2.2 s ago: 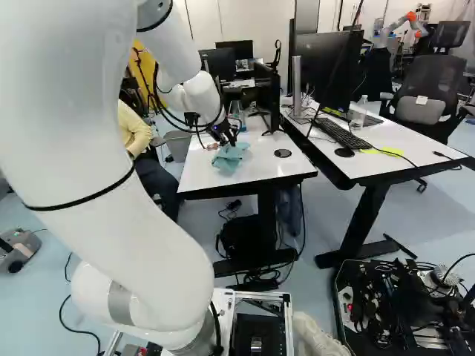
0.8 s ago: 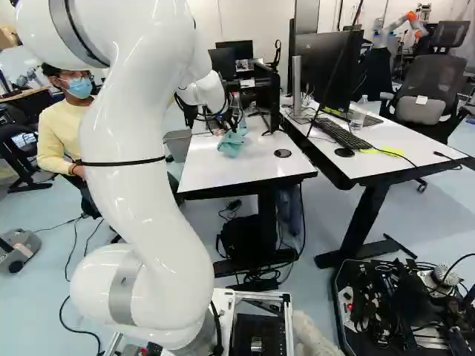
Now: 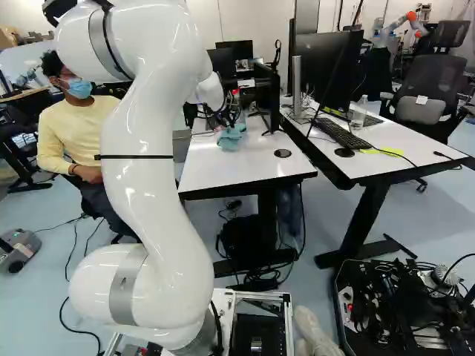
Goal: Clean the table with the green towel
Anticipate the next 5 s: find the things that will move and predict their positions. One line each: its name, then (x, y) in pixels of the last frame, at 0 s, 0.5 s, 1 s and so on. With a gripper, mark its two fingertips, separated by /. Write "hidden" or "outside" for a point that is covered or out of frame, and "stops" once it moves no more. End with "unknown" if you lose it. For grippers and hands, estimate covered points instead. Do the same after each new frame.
green towel: (232, 137) (232, 137) (232, 139) (232, 139) (231, 141) (231, 143) (230, 144) (229, 143) (224, 141) (217, 141) (212, 144)
robot's right gripper: (230, 129)/(235, 128) (230, 128)/(235, 128) (231, 133)/(235, 133) (231, 133)/(235, 133) (231, 135)/(235, 134) (231, 139)/(236, 138) (231, 141)/(236, 140) (230, 139)/(234, 139) (223, 137)/(227, 136) (215, 137)/(219, 137) (209, 141)/(213, 140)

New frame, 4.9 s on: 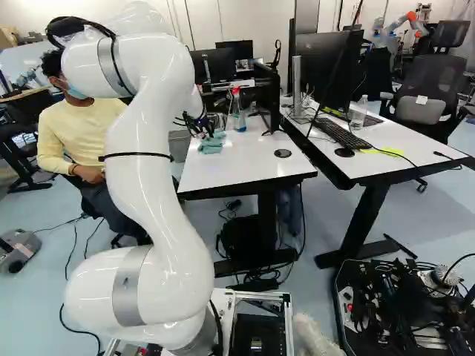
green towel: (212, 143) (212, 147) (218, 148) (225, 144) (225, 142) (219, 140) (212, 141) (208, 144) (212, 146) (217, 147) (225, 145)
robot's right gripper: (209, 140)/(214, 139) (211, 143)/(216, 143) (220, 144)/(224, 143) (228, 141)/(232, 140) (225, 137)/(230, 137) (217, 137)/(222, 136) (209, 138)/(213, 137) (205, 141)/(210, 140) (212, 143)/(217, 143) (220, 144)/(224, 144) (229, 141)/(233, 141)

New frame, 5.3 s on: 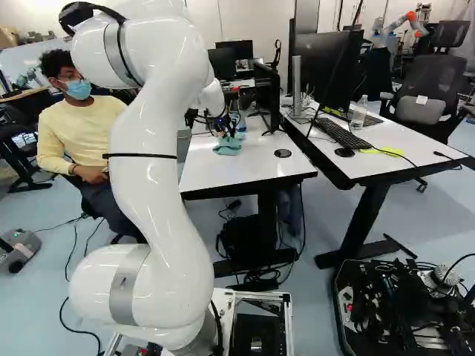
green towel: (229, 145) (229, 142) (220, 142) (217, 142) (216, 143) (215, 147) (215, 149) (221, 144) (227, 137) (231, 133) (233, 131)
robot's right gripper: (230, 139)/(235, 139) (228, 136)/(233, 136) (222, 134)/(227, 134) (218, 135)/(223, 135) (218, 136)/(223, 135) (216, 140)/(222, 139) (217, 142)/(222, 142) (222, 136)/(227, 135) (229, 129)/(234, 129) (232, 125)/(237, 125) (233, 123)/(238, 123)

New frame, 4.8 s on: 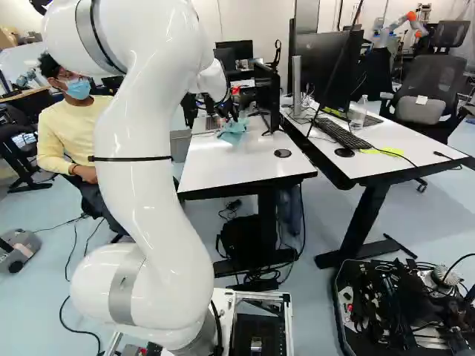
green towel: (233, 131) (233, 132) (232, 134) (233, 138) (233, 141) (233, 143) (232, 144) (231, 144) (226, 143) (219, 141) (212, 143)
robot's right gripper: (233, 123)/(238, 123) (233, 123)/(238, 123) (233, 126)/(237, 126) (233, 131)/(237, 131) (233, 135)/(238, 134) (233, 138)/(238, 137) (233, 141)/(238, 141) (233, 141)/(237, 141) (226, 139)/(230, 138) (218, 138)/(222, 137) (209, 140)/(213, 139)

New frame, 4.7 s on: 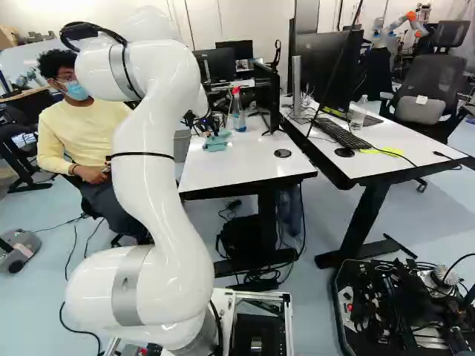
green towel: (217, 141) (209, 144) (209, 147) (212, 151) (220, 148) (226, 145) (222, 142) (217, 141) (209, 143) (206, 146) (204, 146)
robot's right gripper: (214, 138)/(218, 138) (206, 141)/(210, 140) (206, 145)/(211, 144) (214, 147)/(219, 146) (224, 145)/(228, 145) (228, 141)/(232, 141) (223, 138)/(228, 137) (215, 137)/(220, 137) (207, 140)/(211, 139) (205, 143)/(209, 143) (203, 140)/(208, 139)

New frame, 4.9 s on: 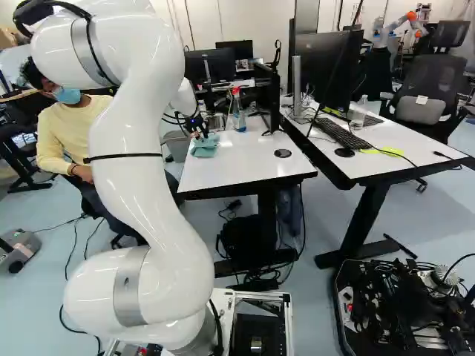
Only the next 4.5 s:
green towel: (205, 146) (201, 148) (197, 149) (201, 149) (201, 148) (196, 151) (196, 162) (198, 172) stops
robot's right gripper: (204, 140)/(209, 140) (200, 141)/(205, 140) (198, 143)/(203, 142) (203, 141)/(209, 140) (203, 139)/(209, 138) (197, 143)/(203, 142) (194, 146)/(201, 144) (181, 145)/(211, 140) stops

